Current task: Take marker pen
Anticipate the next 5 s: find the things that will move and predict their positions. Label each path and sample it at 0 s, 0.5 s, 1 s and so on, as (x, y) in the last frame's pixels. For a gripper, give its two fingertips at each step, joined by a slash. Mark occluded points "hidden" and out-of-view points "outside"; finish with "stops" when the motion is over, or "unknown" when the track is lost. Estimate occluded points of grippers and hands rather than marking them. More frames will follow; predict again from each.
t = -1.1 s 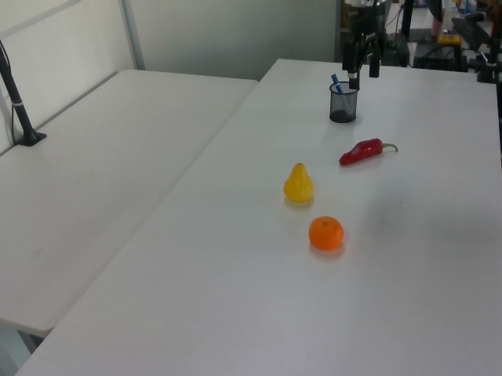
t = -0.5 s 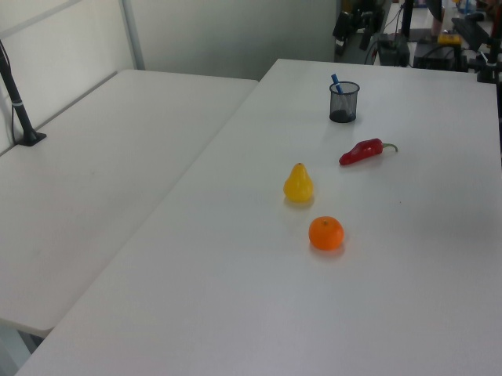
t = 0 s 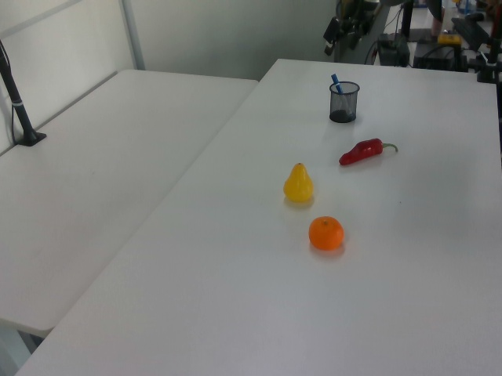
blue and white marker pen: (342, 96) (342, 96) (342, 96) (342, 96) (343, 96) (340, 94) (337, 87) (332, 67) (331, 60) (332, 70) (328, 103)
gripper: (349, 49)/(327, 54) (343, 57)/(323, 66) (346, 56)/(327, 66) (346, 68)/(327, 78) (343, 77)/(328, 86) (330, 73)/(327, 75) (328, 68)/(325, 69) (324, 39)/(321, 40) (325, 31)/(322, 31) (322, 47)/(319, 47) (310, 76)/(307, 77)

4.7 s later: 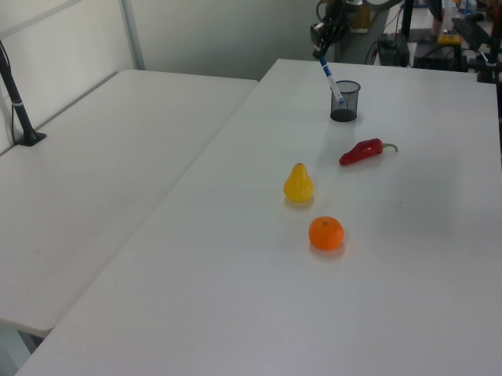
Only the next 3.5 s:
blue and white marker pen: (332, 80) (325, 121) (328, 148) (329, 166) (328, 174) stops
gripper: (319, 58)/(315, 59) (303, 98)/(300, 99) (303, 133)/(301, 135) (303, 158)/(302, 160) (302, 155)/(297, 162) (303, 136)/(288, 151) (331, 101)/(313, 114) (361, 79)/(343, 91)

